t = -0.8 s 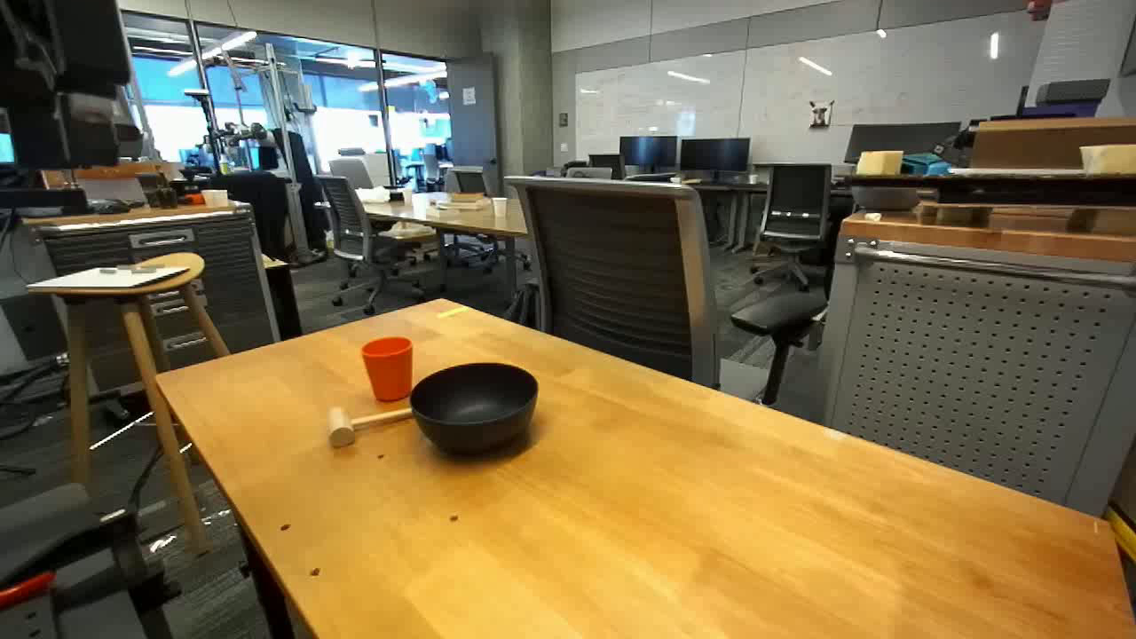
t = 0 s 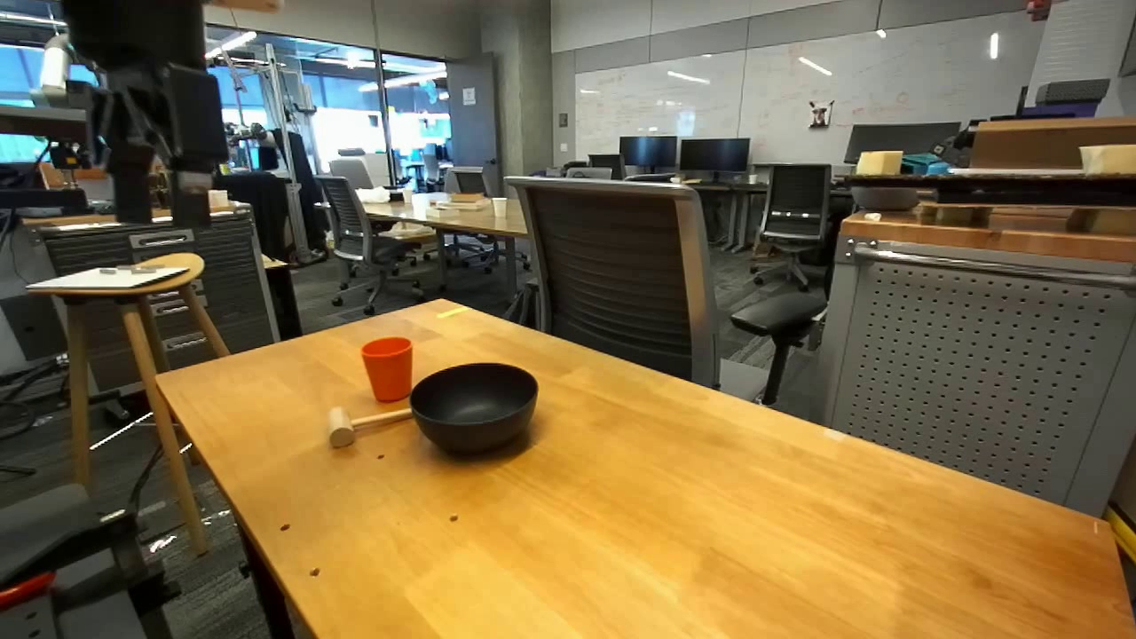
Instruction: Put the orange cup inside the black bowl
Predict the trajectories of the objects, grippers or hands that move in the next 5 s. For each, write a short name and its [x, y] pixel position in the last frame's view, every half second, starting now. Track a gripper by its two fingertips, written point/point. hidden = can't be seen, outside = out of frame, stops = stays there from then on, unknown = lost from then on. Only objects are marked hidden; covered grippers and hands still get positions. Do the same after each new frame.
gripper: [193, 225]/[139, 224] [289, 281]/[224, 279] [362, 297]/[302, 297] [420, 321]/[367, 319] [465, 347]/[416, 343] [454, 344]/[405, 333] [438, 321]/[389, 309] [428, 318]/[379, 304] [421, 334]/[372, 316] [414, 356]/[365, 338] [393, 384]/[365, 373]

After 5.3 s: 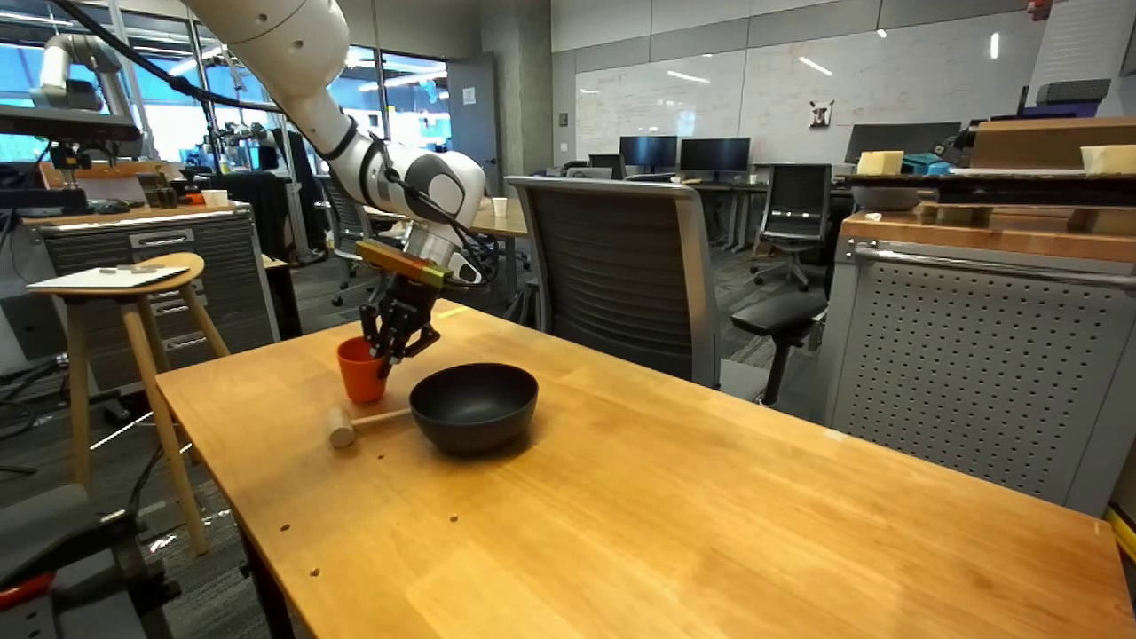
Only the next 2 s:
orange cup: [362, 369] [380, 324] [414, 316] [441, 365] [457, 391]
gripper: [384, 380]/[375, 376] [402, 321]/[398, 320] [438, 311]/[435, 310] [454, 370]/[452, 369] [469, 400]/[460, 397]

